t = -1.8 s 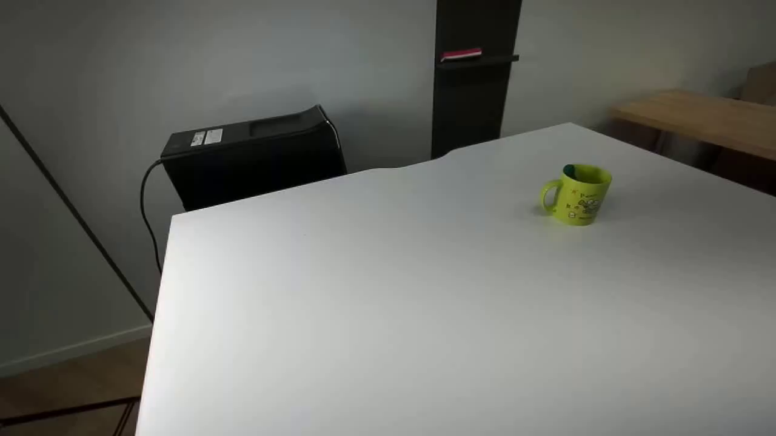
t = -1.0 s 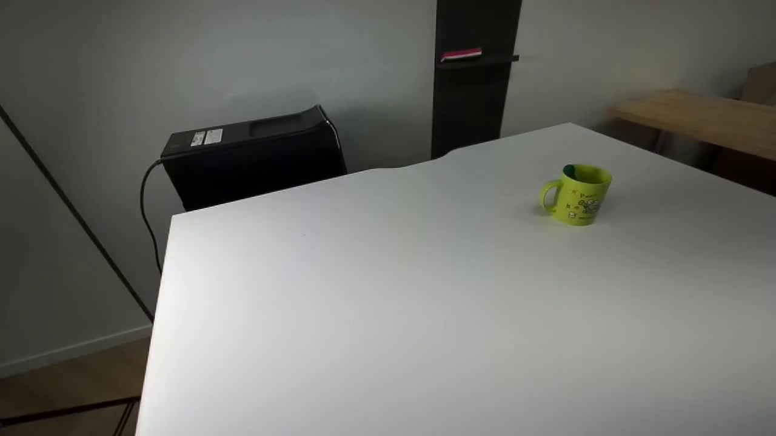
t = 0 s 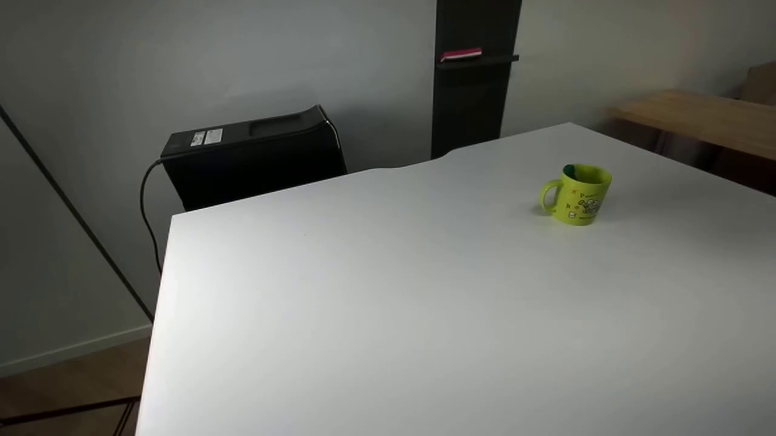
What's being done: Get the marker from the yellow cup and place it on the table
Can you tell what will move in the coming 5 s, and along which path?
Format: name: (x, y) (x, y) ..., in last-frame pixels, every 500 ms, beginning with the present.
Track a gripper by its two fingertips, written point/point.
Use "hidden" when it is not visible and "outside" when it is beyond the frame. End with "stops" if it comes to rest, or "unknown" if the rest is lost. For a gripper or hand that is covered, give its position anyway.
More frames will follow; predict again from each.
gripper: outside outside outside (757, 62)/(720, 63) (704, 57)/(669, 52) (676, 70)/(642, 63) (669, 85)/(635, 79) (671, 85)/(637, 79) (651, 116)/(626, 117) (633, 143)/(621, 151) (626, 148)/(628, 160)

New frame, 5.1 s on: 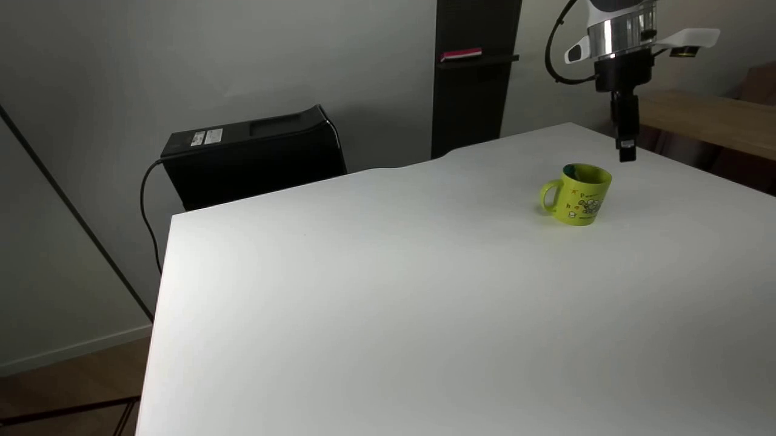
green marker: (577, 193) (577, 193) (577, 193) (577, 193) (577, 193) (577, 193) (577, 193) (579, 192) (584, 188) (591, 175) (598, 162)
yellow cup: (578, 195) (578, 195) (578, 195) (578, 195) (578, 195) (578, 195) (578, 195) (580, 195) (586, 194) (593, 195) (600, 196)
gripper: (623, 149)/(628, 161) (609, 157)/(624, 169) (587, 162)/(602, 177) (572, 160)/(585, 177) (560, 156)/(567, 176) (560, 157)/(563, 178) (568, 155)/(568, 177) (571, 156)/(570, 177) (575, 164)/(574, 175) (590, 166)/(589, 173) (597, 148)/(594, 154)

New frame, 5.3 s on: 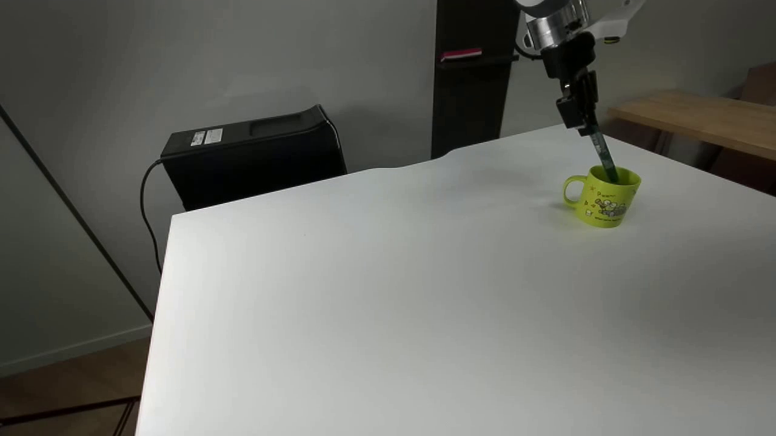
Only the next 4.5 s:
green marker: (603, 154) (574, 138) (547, 129) (510, 154) (493, 174) (501, 196) (512, 217) (549, 232) (549, 245) (548, 246)
gripper: (591, 132)/(587, 138) (566, 116)/(561, 121) (543, 101)/(538, 106) (509, 134)/(503, 138) (501, 153)/(494, 158) (506, 173)/(499, 178) (537, 217)/(530, 222) (576, 234)/(569, 240) (596, 230)/(576, 245) (590, 185)/(562, 203)

